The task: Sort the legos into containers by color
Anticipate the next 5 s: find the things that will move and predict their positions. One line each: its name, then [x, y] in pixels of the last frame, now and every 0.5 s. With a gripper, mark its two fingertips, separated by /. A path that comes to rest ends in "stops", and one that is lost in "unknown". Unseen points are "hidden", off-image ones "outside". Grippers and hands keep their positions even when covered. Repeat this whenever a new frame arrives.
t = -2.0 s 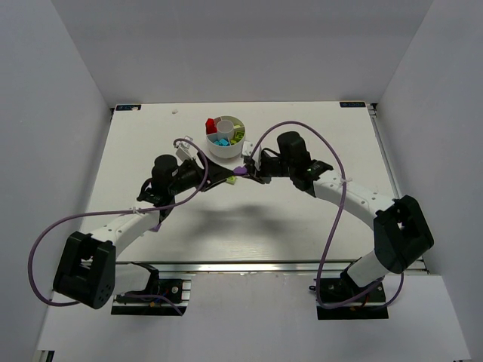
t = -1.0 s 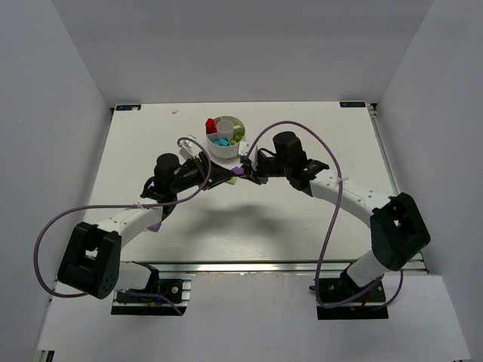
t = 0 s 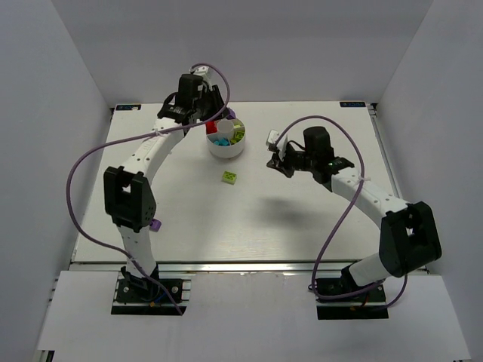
purple lego brick: [229, 114] [224, 124] [225, 129] stops
lime green lego brick: [229, 177] [229, 177] [229, 177] [229, 177] [229, 177] [229, 177] hidden hidden [237, 137] [237, 122] [236, 114]
robot's left gripper: [221, 114]/[229, 113] [217, 121]/[225, 120] [215, 120]/[226, 118] [184, 137]/[208, 131] [147, 194]/[169, 181] [143, 201]/[165, 186] [143, 202]/[164, 188] [143, 205]/[164, 190] [145, 206]/[166, 191] stops
robot's right gripper: [266, 165]/[266, 165] [269, 168]/[269, 168] [266, 177]/[271, 162] [246, 177]/[250, 159] [222, 183]/[231, 166] [225, 184]/[233, 169] [226, 181]/[229, 174] [228, 184]/[231, 177] [242, 119]/[248, 114] [235, 117]/[241, 116] [233, 113]/[239, 111]

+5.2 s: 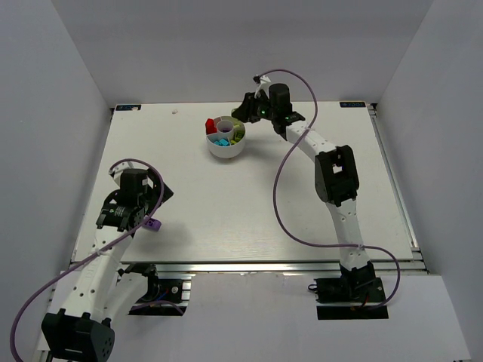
purple lego brick: [152, 225] [152, 225] [152, 225] [152, 225] [152, 224] [155, 220] [180, 185] [218, 137] [227, 125] hidden [225, 126]
robot's left gripper: [147, 206]/[167, 191] [148, 207]/[168, 191] [148, 208]/[168, 191] [151, 222]/[163, 208] [141, 232]/[151, 214] [145, 220]/[150, 212] [176, 169]/[182, 162] [219, 122]/[228, 120] [224, 106]/[232, 105] [224, 105]/[232, 105] [224, 111]/[232, 111]
robot's right gripper: [233, 114]/[239, 113] [234, 117]/[239, 116] [231, 117]/[242, 115] [274, 125]/[276, 123] [277, 166]/[280, 158] [281, 164]/[284, 157] [282, 162]/[284, 156] [284, 166]/[286, 159] stops

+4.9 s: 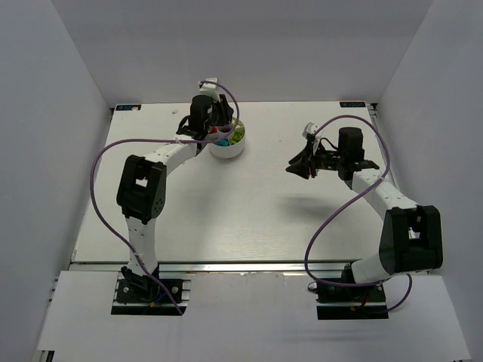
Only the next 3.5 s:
robot's left gripper: [224, 110]/[232, 110] [223, 116]/[232, 116] [214, 113]/[234, 113] [199, 122]/[220, 120] [189, 134]/[212, 131] [191, 141]/[213, 138] [187, 141]/[209, 137] [179, 145]/[202, 140]
robot's right gripper: [286, 168]/[289, 162] [286, 169]/[290, 161] [286, 174]/[294, 157] [299, 152]/[315, 139] [307, 147]/[328, 139] [317, 149]/[340, 141] [316, 152]/[337, 143] [312, 158]/[332, 146]

